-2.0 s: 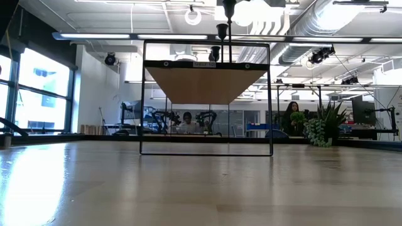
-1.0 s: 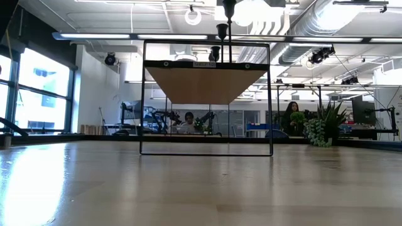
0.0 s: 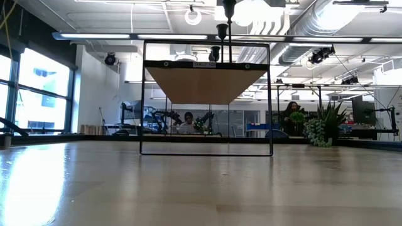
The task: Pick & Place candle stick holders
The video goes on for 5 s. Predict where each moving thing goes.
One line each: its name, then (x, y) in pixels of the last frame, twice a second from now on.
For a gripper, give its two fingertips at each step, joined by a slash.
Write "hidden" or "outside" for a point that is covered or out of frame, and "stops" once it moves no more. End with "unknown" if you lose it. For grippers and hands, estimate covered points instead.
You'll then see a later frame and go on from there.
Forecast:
robot's left gripper: outside outside outside outside outside outside (112, 9)/(115, 1) (131, 25)/(133, 16) (160, 43)/(160, 34) (183, 56)/(182, 48) (195, 64)/(194, 55)

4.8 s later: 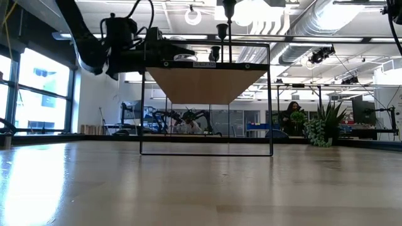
robot's left gripper: (194, 61)/(193, 52) (197, 69)/(197, 60) (198, 71)/(198, 63) (198, 70)/(197, 62) (191, 77)/(191, 70) (191, 78)/(190, 71) (191, 79)/(190, 70) (192, 73)/(191, 63) (193, 63)/(192, 54) (180, 10)/outside outside

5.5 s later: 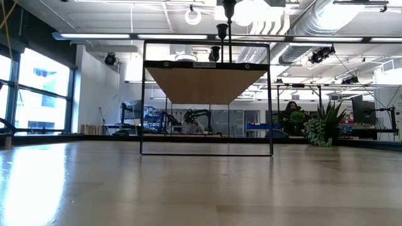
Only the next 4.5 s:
robot's left gripper: outside outside (108, 31)/(108, 31) (112, 47)/(112, 47) (113, 59)/(113, 59) (113, 59)/(113, 59) (113, 60)/(113, 60) (113, 60)/(113, 60) (108, 42)/(108, 42) (105, 59)/(105, 59)
robot's right gripper: outside outside outside outside outside (357, 13)/(357, 13) (342, 24)/(342, 24) (324, 40)/(324, 40) stops

